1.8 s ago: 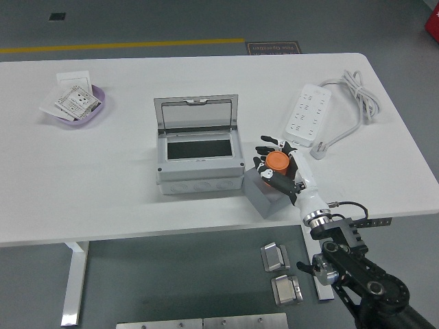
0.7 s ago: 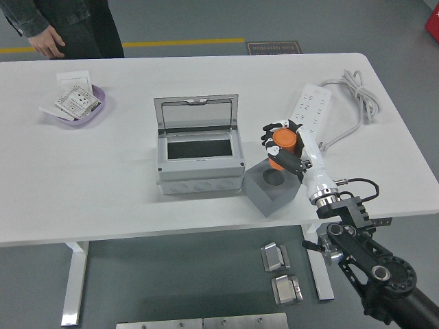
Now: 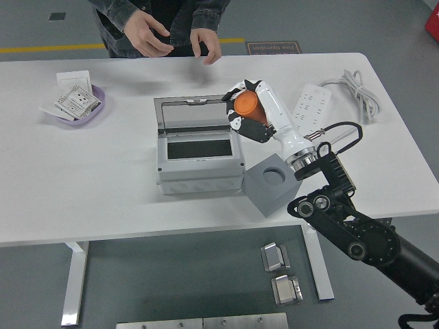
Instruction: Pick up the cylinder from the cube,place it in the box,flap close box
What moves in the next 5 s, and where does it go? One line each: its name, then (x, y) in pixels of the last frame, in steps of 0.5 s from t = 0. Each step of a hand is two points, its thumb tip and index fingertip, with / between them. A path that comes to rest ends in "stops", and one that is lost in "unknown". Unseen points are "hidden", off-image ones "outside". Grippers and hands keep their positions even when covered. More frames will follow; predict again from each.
orange cylinder: (252, 110) (200, 117) (202, 131) (208, 135) (211, 138) (202, 138) (203, 134) (205, 136) (205, 136) (206, 138) (210, 150)
gray cube with round hole: (272, 185) (272, 185) (272, 185) (272, 185) (273, 185) (274, 184) (274, 184) (274, 183) (279, 175) stops
white and black robot hand: (230, 112)/(223, 99) (185, 124)/(176, 111) (188, 137)/(180, 124) (194, 141)/(188, 128) (196, 144)/(191, 131) (186, 143)/(180, 132) (188, 141)/(181, 129) (190, 143)/(183, 131) (190, 142)/(183, 131) (189, 144)/(183, 134) (184, 145)/(182, 128)
human hand on the left: (169, 34)/(173, 48) (190, 86)/(183, 98) (189, 90)/(187, 111) (190, 90)/(187, 109) (192, 89)/(188, 108) stops
human hand on the right: (198, 57)/(205, 64) (202, 95)/(208, 107) (200, 93)/(204, 110) (200, 91)/(203, 112) (202, 89)/(204, 113) (206, 90)/(210, 112) (251, 110)/(259, 123) (268, 148)/(291, 176) (279, 147)/(297, 183) (228, 104)/(232, 126) (206, 95)/(209, 116)

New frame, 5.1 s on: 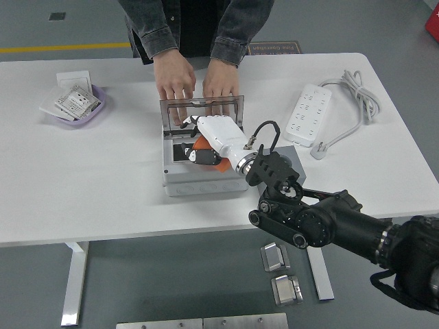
orange cylinder: (211, 153) (198, 148) (195, 151) (195, 151) (209, 159) hidden hidden hidden hidden hidden hidden
gray box with transparent hinged lid: (206, 147) (206, 147) (206, 147) (206, 147) (206, 147) (206, 147) (206, 147) (206, 147) (206, 147) (206, 151) (206, 158)
white and black robot hand: (182, 145)/(181, 126) (175, 147)/(177, 117) (164, 150)/(169, 113) (145, 121)/(150, 78) (160, 77)/(172, 36) (164, 85)/(177, 48) (171, 90)/(187, 58) (182, 97)/(198, 69) (183, 111)/(197, 84) (176, 127)/(189, 98) (167, 146)/(175, 112)
human hand on the left: (193, 90)/(191, 108) (190, 90)/(188, 106) (175, 94)/(176, 99) (170, 143)/(182, 156) (150, 141)/(163, 148) (174, 97)/(177, 110) (181, 68)/(180, 84) (173, 67)/(171, 79) (173, 65)/(169, 77) (167, 53)/(168, 69) (170, 52)/(169, 67)

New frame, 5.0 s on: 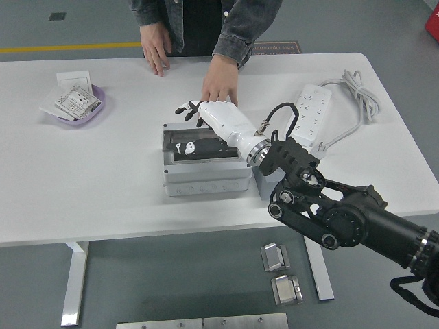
white and black robot hand: (167, 146)/(175, 112) (172, 148)/(182, 114) (207, 119)/(220, 84) (249, 77)/(265, 54) (234, 68)/(254, 46) (198, 87)/(216, 59) (173, 113)/(187, 81) (163, 122)/(174, 90) (169, 107)/(180, 76) (221, 90)/(233, 60) (259, 80)/(272, 51)
human hand on the left: (170, 52)/(169, 67) (156, 47)/(149, 63) (63, 4)/(58, 8) outside outside outside outside outside outside outside outside
human hand on the right: (203, 101)/(209, 118) (204, 93)/(207, 112) (173, 38)/(185, 44) outside outside outside outside outside outside outside outside

